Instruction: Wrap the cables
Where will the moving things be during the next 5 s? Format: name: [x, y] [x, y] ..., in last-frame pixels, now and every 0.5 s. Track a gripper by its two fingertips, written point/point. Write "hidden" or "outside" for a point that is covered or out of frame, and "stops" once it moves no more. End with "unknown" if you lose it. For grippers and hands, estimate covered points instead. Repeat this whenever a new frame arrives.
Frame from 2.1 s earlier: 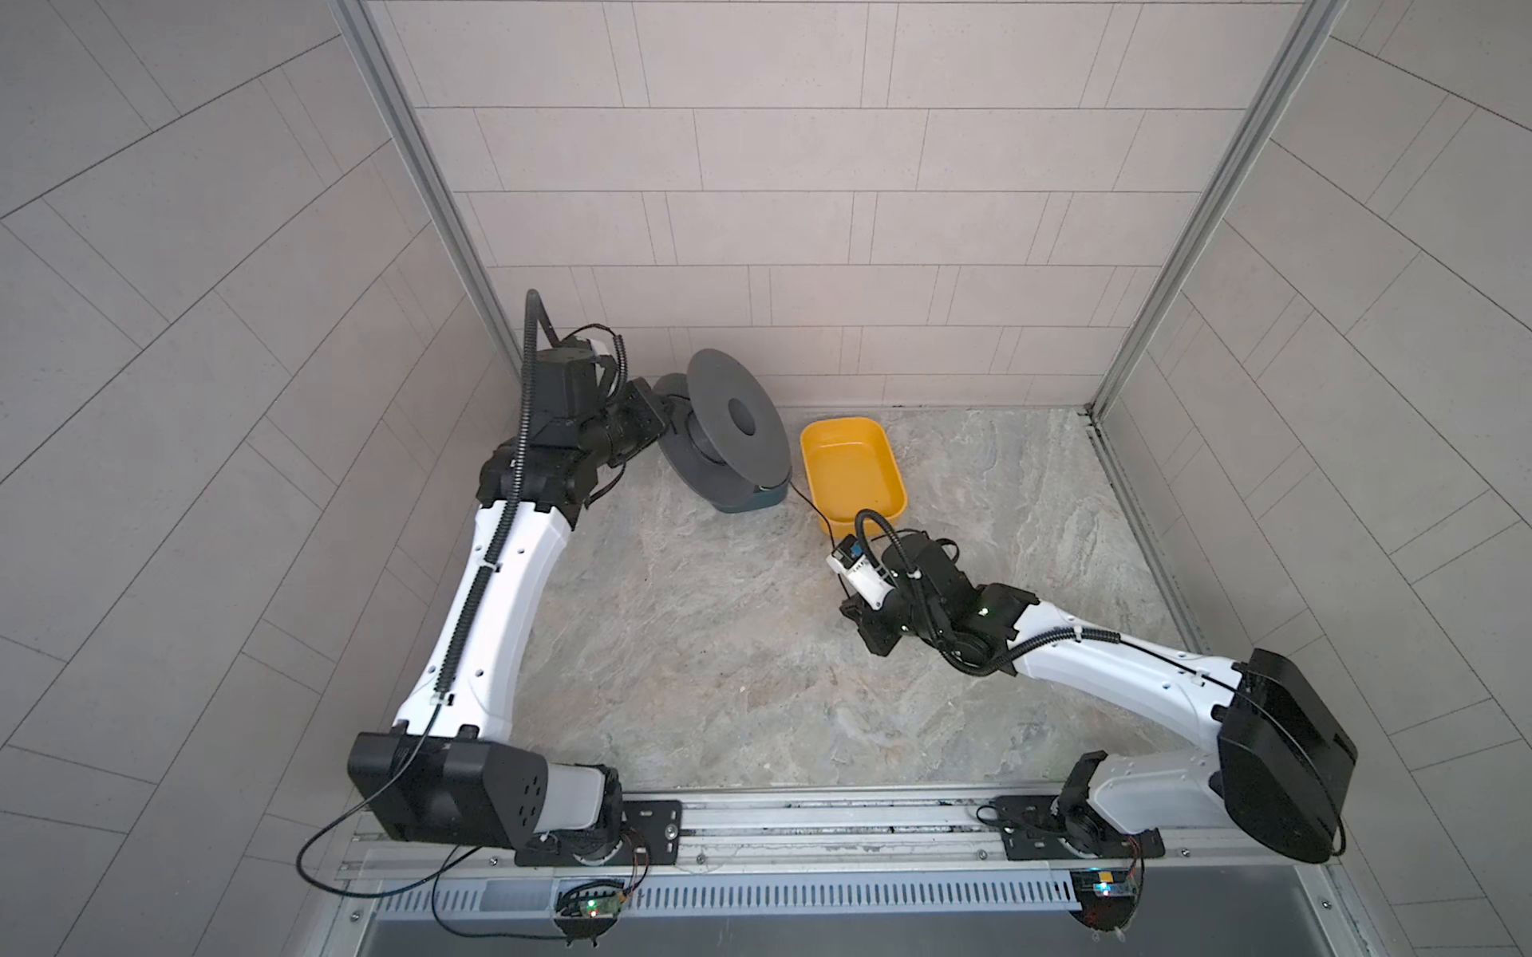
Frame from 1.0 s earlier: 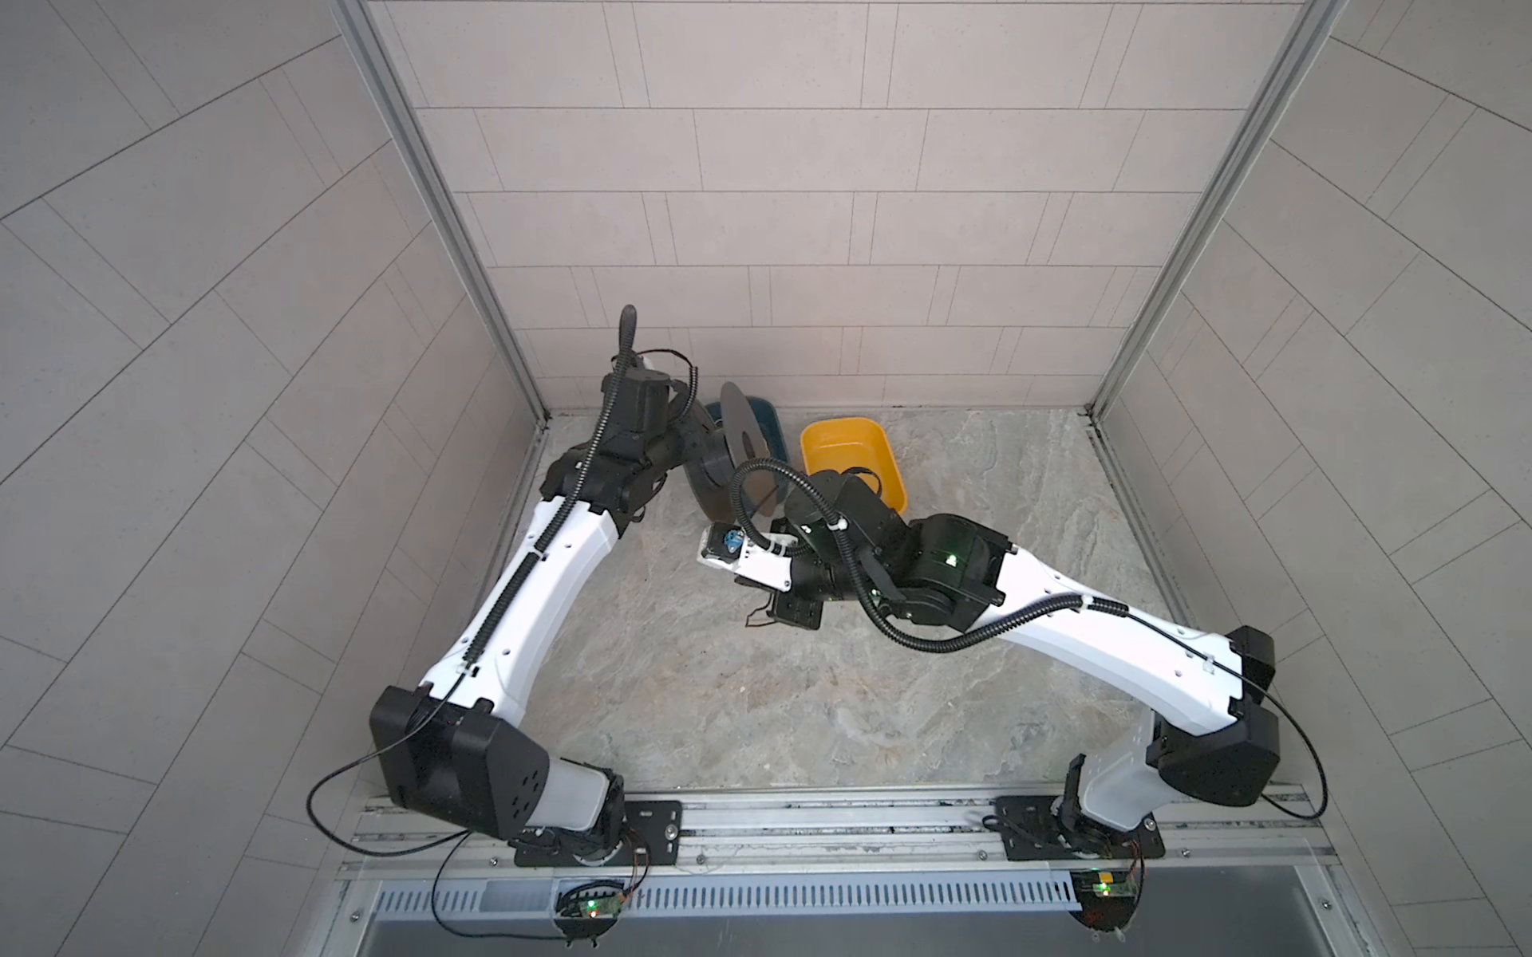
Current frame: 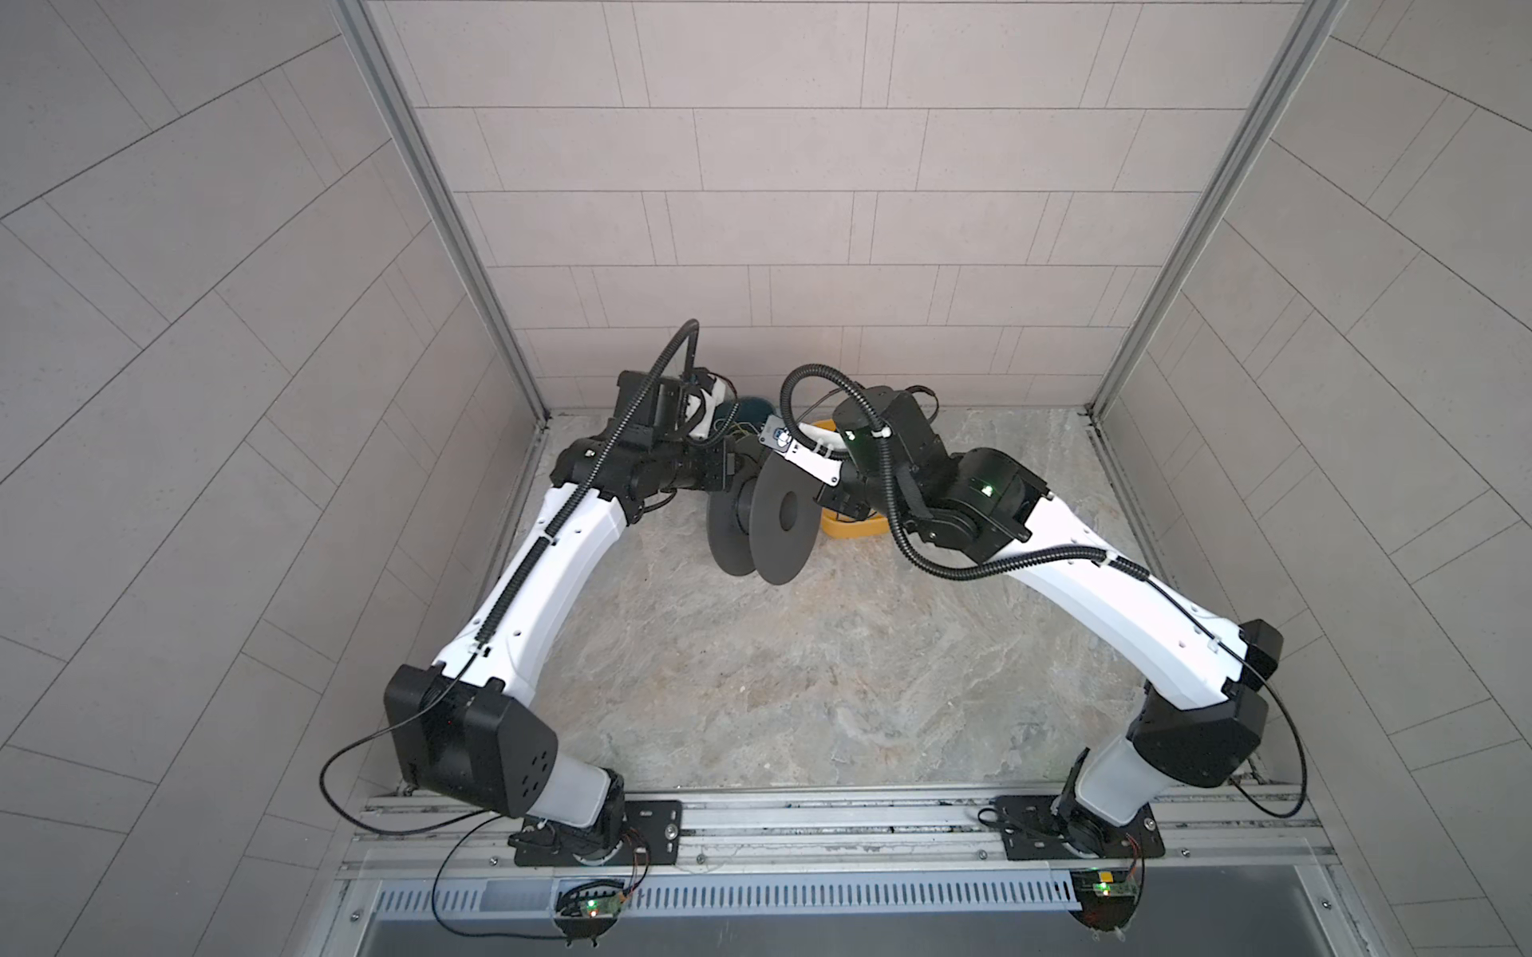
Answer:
grey perforated spool: [764, 514] [778, 543] [791, 516] [801, 487] [800, 452] [800, 434] [799, 444] [794, 460] [788, 445] [788, 439] [791, 433]
thin black cable: [797, 474] [838, 455] [846, 467] [852, 479] [854, 483] [855, 499] [854, 541] [855, 591] [857, 598] [870, 531] [865, 531]
left gripper: [747, 467]/[740, 490] [764, 488]/[754, 512] [760, 466]/[752, 493] [756, 442]/[750, 471] [750, 412]/[754, 441] [744, 400]/[751, 429] [741, 409]/[748, 437] [739, 422]/[746, 451] [732, 415]/[739, 444] stops
right gripper: [814, 498]/[819, 493] [850, 447]/[855, 443] [856, 470]/[860, 464] [862, 493]/[864, 485] [864, 501]/[866, 494] [868, 500]/[871, 493] [866, 516]/[869, 509] [854, 547]/[858, 540] [844, 564]/[849, 557] [846, 579]/[853, 572] [867, 588]/[874, 581]

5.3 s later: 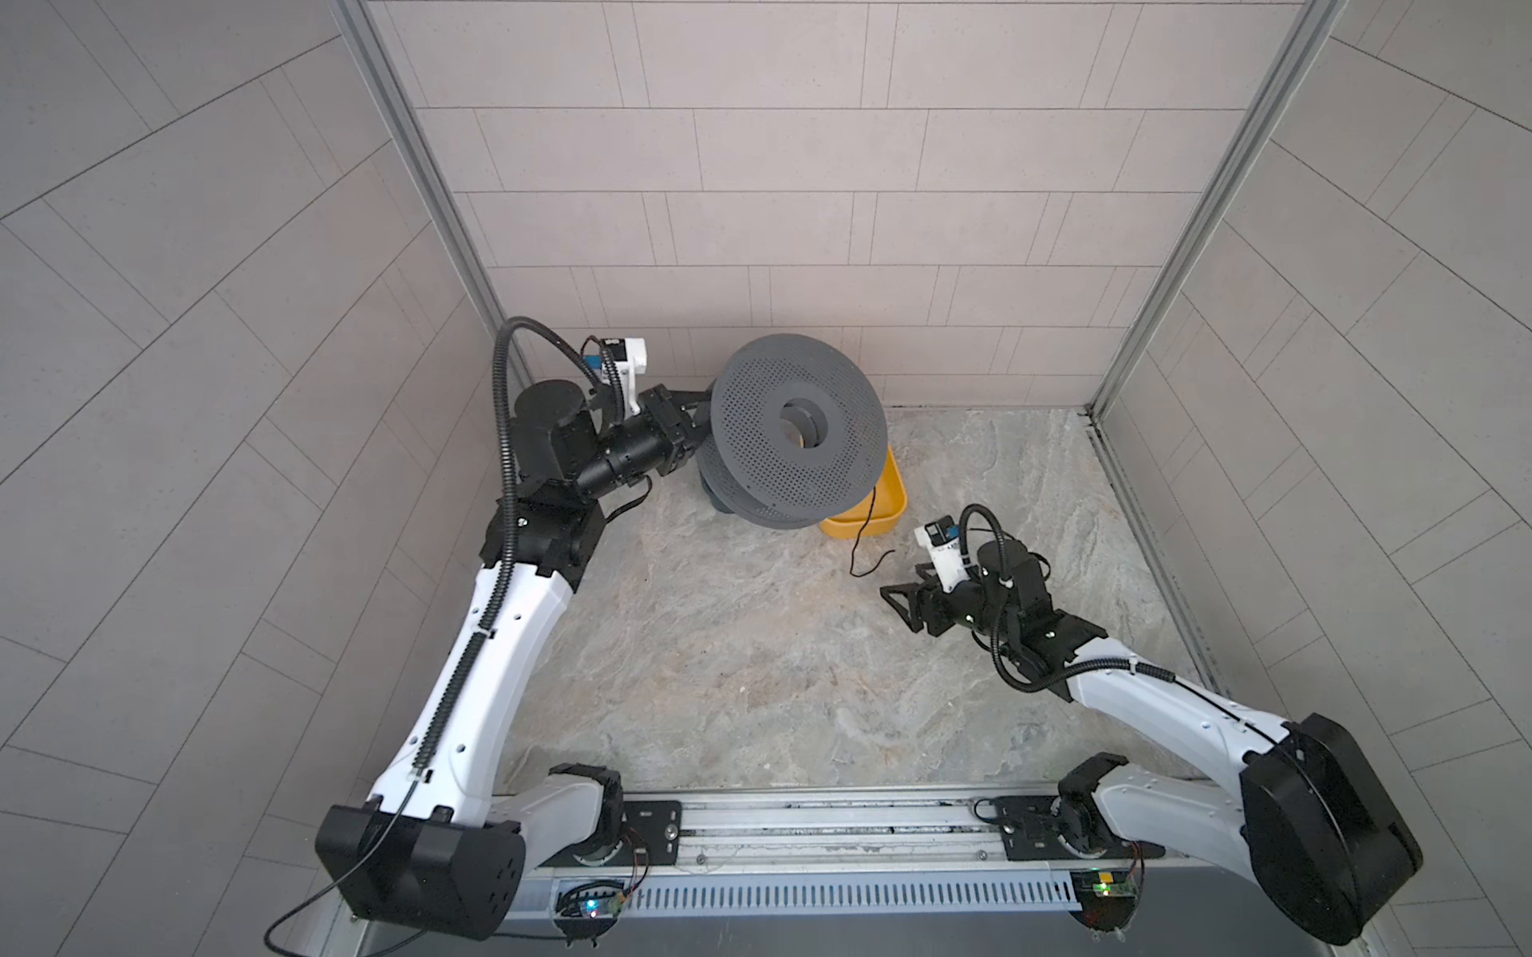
grey perforated spool: [792, 431] [793, 427] [795, 418] [791, 409] [761, 395] [707, 415] [719, 445] [743, 481] [771, 519] [782, 543] [789, 547]
thin black cable: [862, 531] [865, 530] [873, 517] [878, 503] [854, 491] [796, 497] [764, 517] [768, 515] [797, 497] [808, 472] [819, 463]
left gripper: [728, 402]/[737, 431] [727, 399]/[737, 427] [725, 392]/[735, 420] [721, 387]/[731, 415] [702, 383]/[714, 411] [675, 398]/[684, 423] [691, 422]/[697, 446] [721, 446]/[721, 470] [754, 470]/[748, 494] [765, 482]/[756, 506] [768, 482]/[760, 506]
right gripper: [878, 593]/[886, 586] [851, 589]/[858, 584] [845, 572]/[852, 565] [843, 558]/[848, 554] [845, 568]/[850, 564] [829, 596]/[834, 591] [809, 627]/[814, 622] [791, 593]/[796, 588] [803, 522]/[808, 517] [821, 480]/[826, 476] [839, 464]/[843, 459]

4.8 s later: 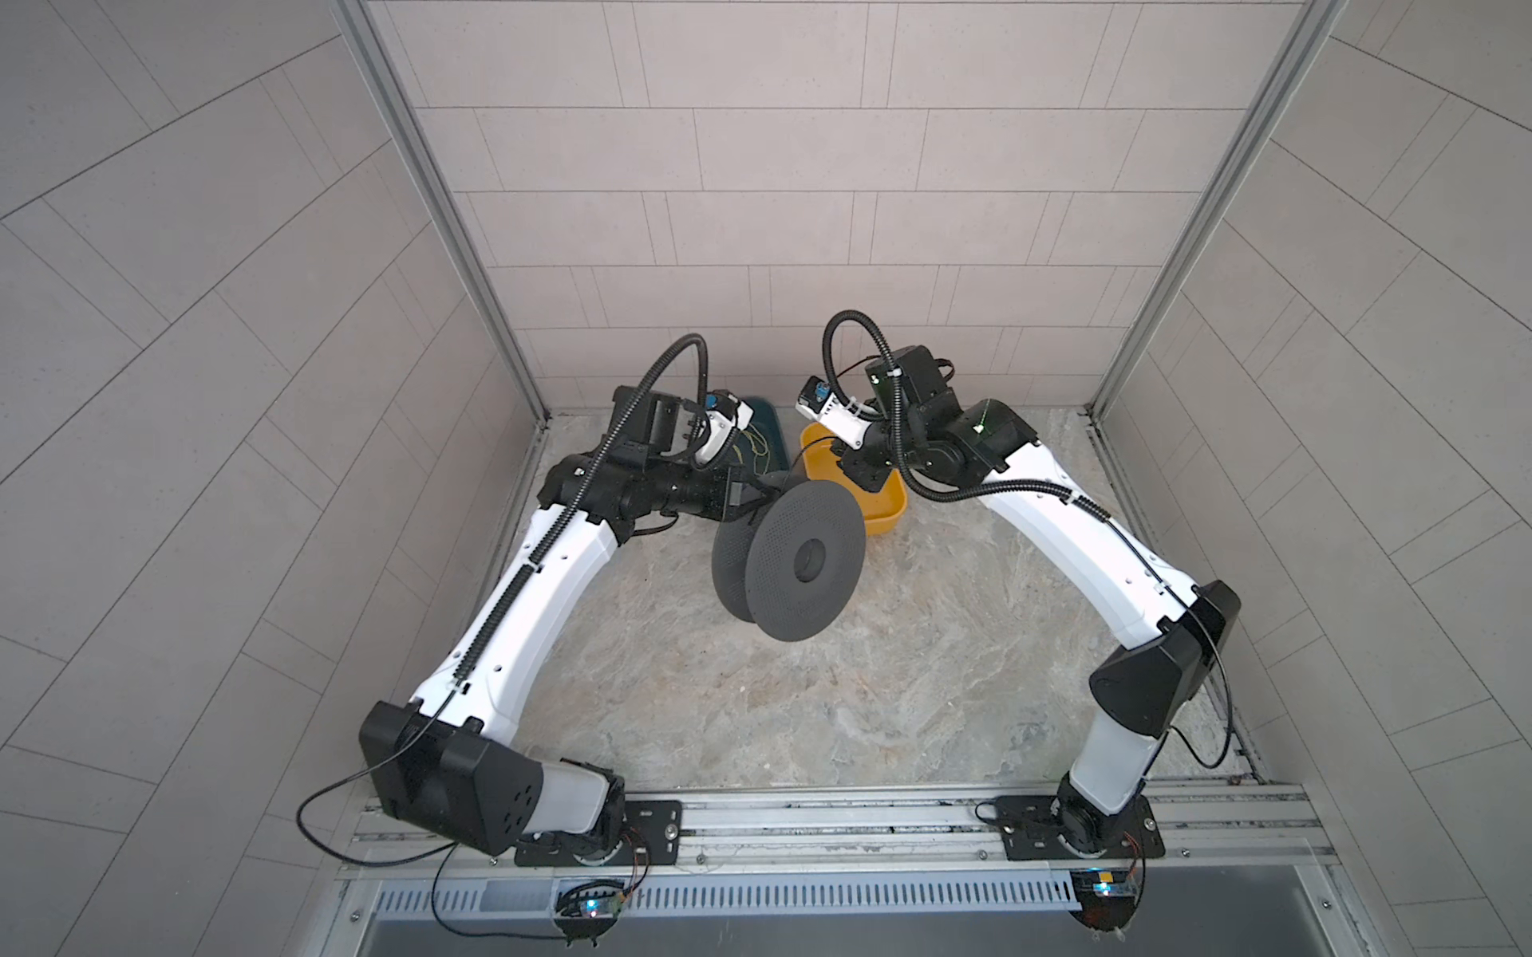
grey perforated spool: [788, 557] [793, 526] [798, 494] [801, 475] [804, 469] [798, 460] [795, 441] [803, 447] [805, 458] [802, 471] [811, 470]
thin black cable: [814, 455] [831, 478] [848, 502] [863, 509] [875, 505] [887, 487] [861, 506] [841, 501] [828, 500] stops
left gripper: [771, 490]/[761, 514] [764, 465]/[758, 490] [757, 439]/[755, 467] [753, 424]/[754, 453] [752, 421]/[754, 450] [747, 428]/[752, 454] [742, 417]/[749, 443] [752, 431]/[759, 456] [755, 444]/[762, 468] [752, 455]/[759, 479] [761, 455]/[767, 479]
right gripper: [833, 455]/[838, 450] [850, 482]/[854, 477] [867, 510]/[870, 504] [875, 523]/[878, 516] [874, 526]/[876, 519] [876, 520]/[878, 515] [849, 546]/[852, 539] [812, 538]/[815, 531] [796, 543]/[800, 536] [795, 559]/[800, 552] [791, 576]/[796, 568]

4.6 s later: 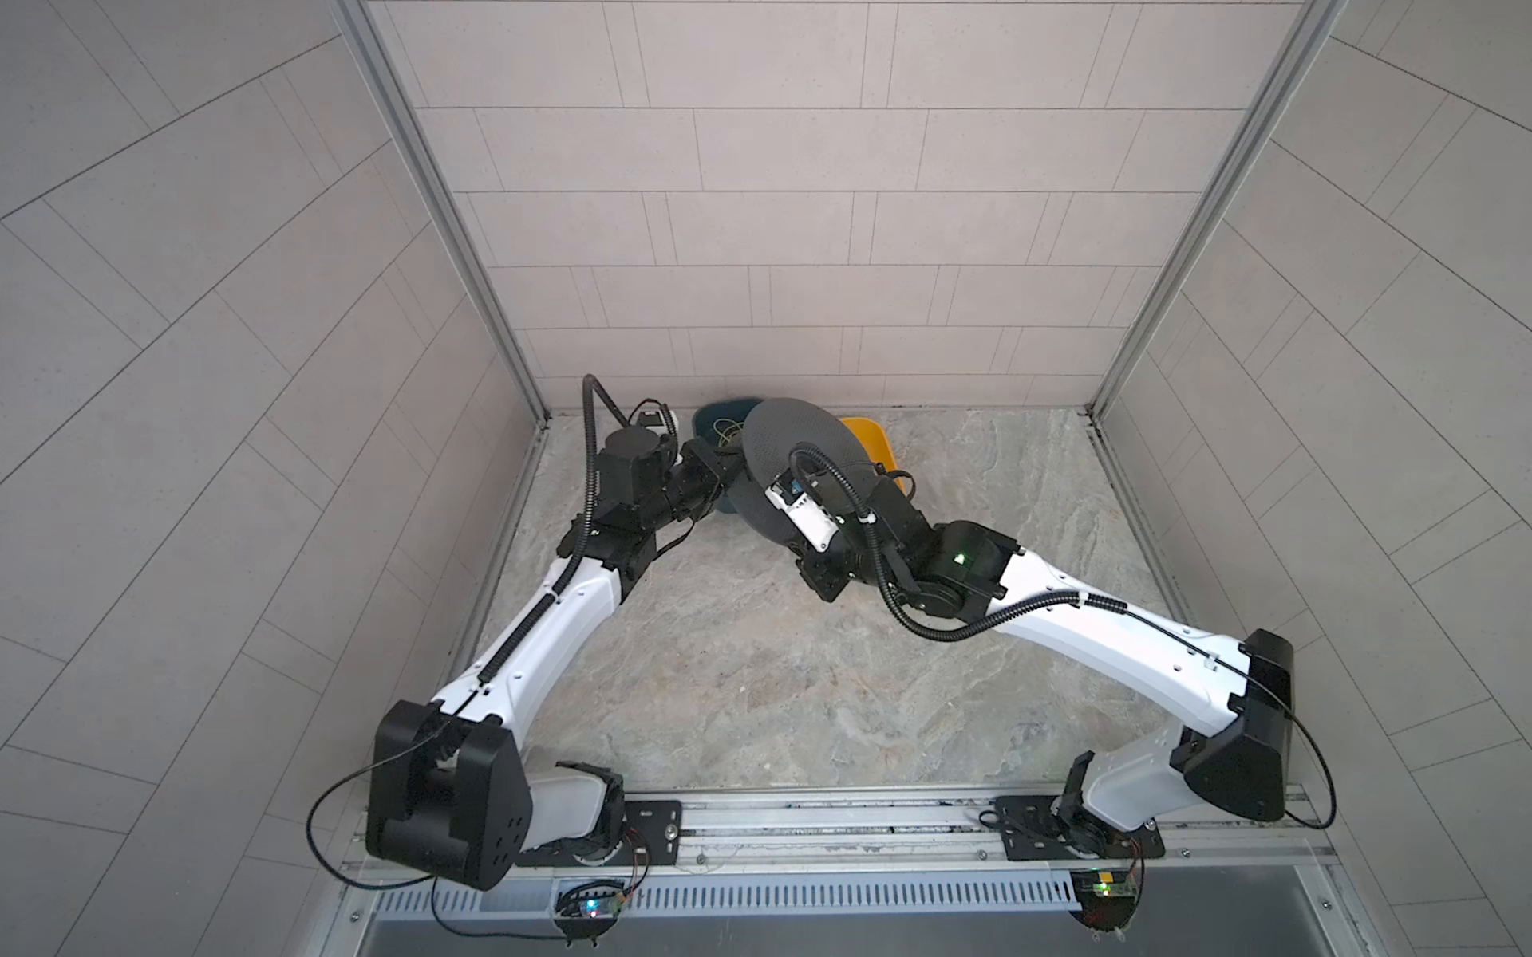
grey perforated spool: [802, 474] [814, 469] [828, 469] [831, 464] [832, 463] [829, 457] [826, 452] [826, 449] stops
thin black cable: [819, 505] [823, 505] [833, 505] [842, 505] [850, 505] [866, 506] [880, 507] [889, 505] [899, 493] stops
left gripper: [752, 457]/[759, 481] [764, 455]/[768, 478] [775, 459]/[780, 483] [778, 449]/[783, 473] [779, 446]/[784, 470] [775, 440]/[779, 466] [771, 435]/[775, 461] [771, 432]/[775, 458] [768, 431]/[773, 457] [759, 422]/[764, 450] [757, 416]/[761, 445]
right gripper: [795, 562]/[800, 555] [790, 579]/[795, 572] [792, 574]/[797, 565] [802, 556]/[812, 550] [810, 559]/[821, 552] [836, 568]/[846, 562] [861, 572]/[870, 567] [882, 562]/[890, 557] [911, 539]/[918, 534] [927, 511]/[934, 503] [914, 489]/[921, 481]

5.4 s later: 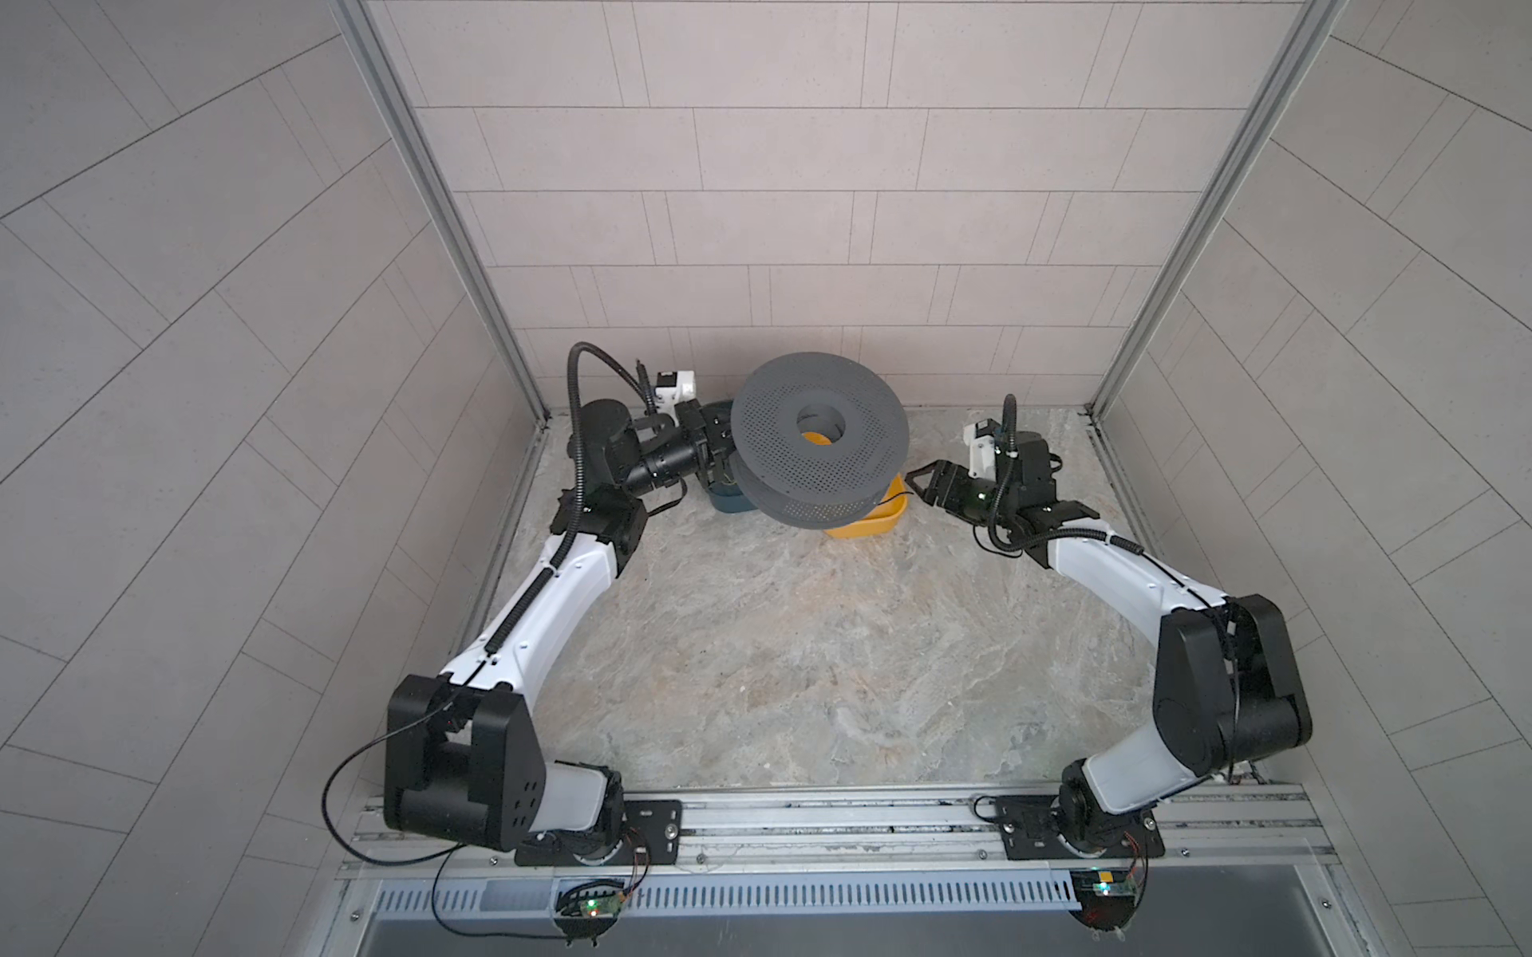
grey perforated spool: [819, 440] [814, 423] [809, 415] [804, 407] [804, 405] [804, 404] [802, 402] [800, 410] [798, 423] [797, 447] [794, 454]
thin black cable: [888, 498] [881, 486] [880, 483] [878, 481] [878, 477] [877, 480] [872, 487] [890, 490] [926, 475] [945, 459] [932, 476]
left gripper: [757, 416]/[761, 445] [747, 404]/[754, 433] [739, 398]/[747, 428] [730, 392]/[740, 423] [730, 392]/[740, 423] [730, 392]/[739, 423] [728, 390]/[738, 421] [730, 398]/[737, 427] [732, 409]/[737, 438] [738, 429]/[742, 457] [739, 441]/[742, 467]
right gripper: [905, 481]/[907, 474] [883, 505]/[888, 498] [888, 480]/[893, 473] [893, 455]/[898, 447] [893, 453]/[898, 445] [892, 455]/[896, 447] [887, 467]/[889, 459] [918, 448]/[921, 443] [974, 450]/[979, 445] [1004, 442]/[1009, 437] [983, 447]/[988, 440]

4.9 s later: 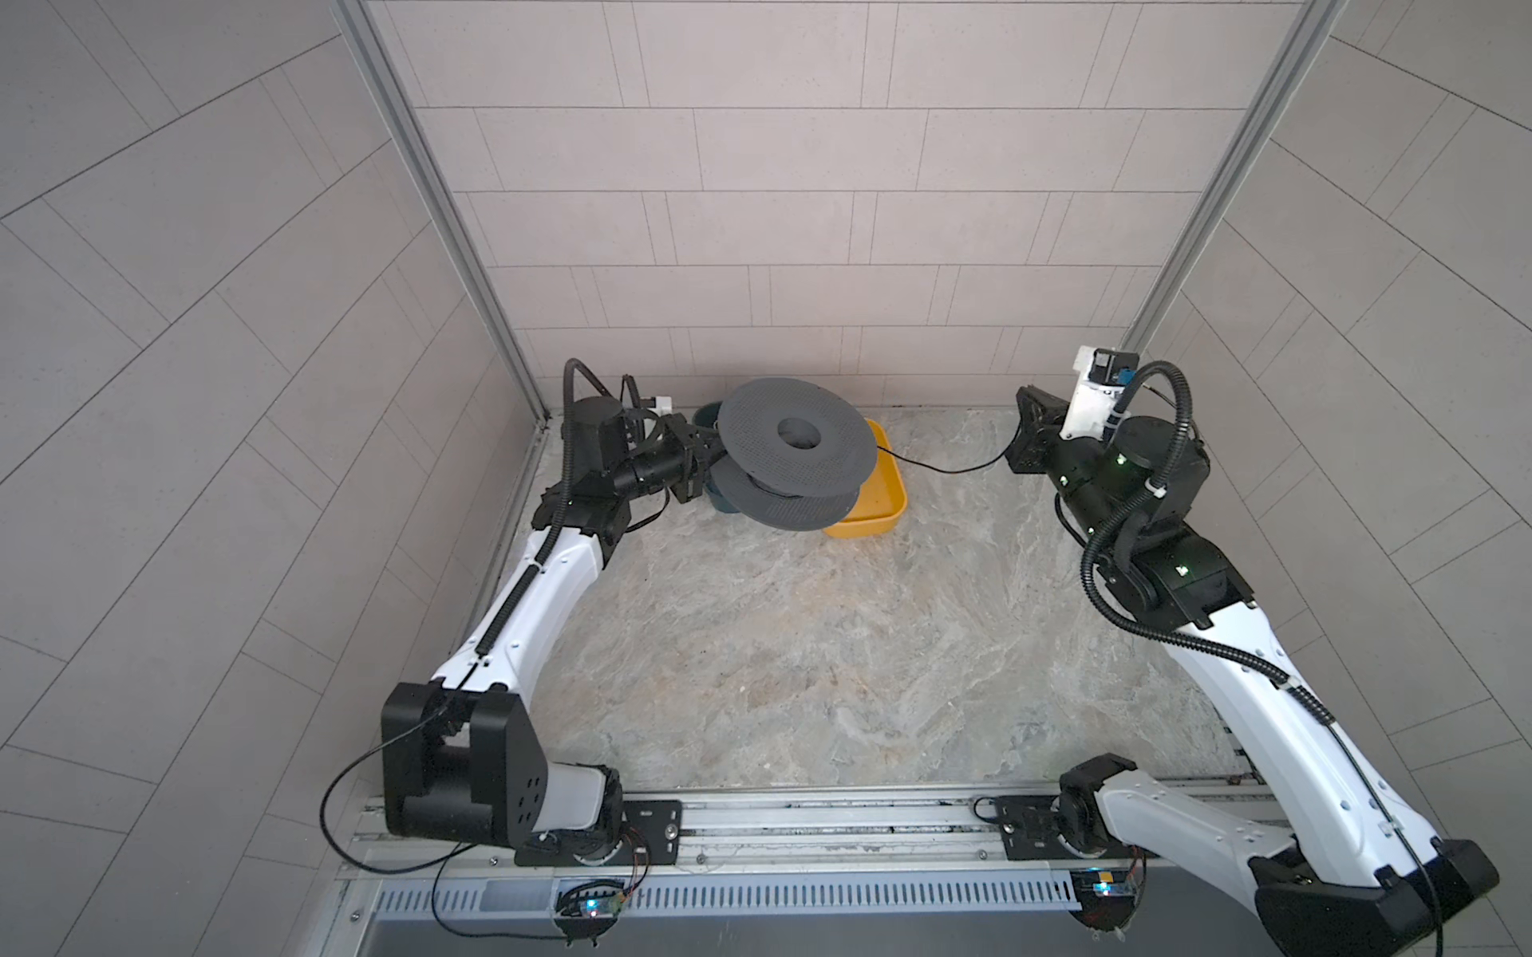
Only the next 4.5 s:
grey perforated spool: [795, 455] [790, 452] [812, 500] [827, 520] [840, 533] [849, 522] [855, 510] stops
thin black cable: [943, 469] [888, 505] [830, 507] [820, 499] [821, 488] [842, 465] [864, 456] [899, 570] [969, 541] hidden
left gripper: [740, 440]/[742, 467] [737, 445]/[740, 469] [765, 475]/[764, 499] [781, 485]/[778, 510] [794, 490]/[790, 516] [799, 478]/[796, 506] stops
right gripper: [1008, 450]/[1012, 443] [886, 438]/[888, 431] [782, 442]/[784, 435] [761, 442]/[765, 434] [761, 440]/[766, 433] [808, 413]/[811, 406] [841, 400]/[843, 392] [844, 397]/[847, 389] [843, 392]/[846, 385] [893, 392]/[895, 385]

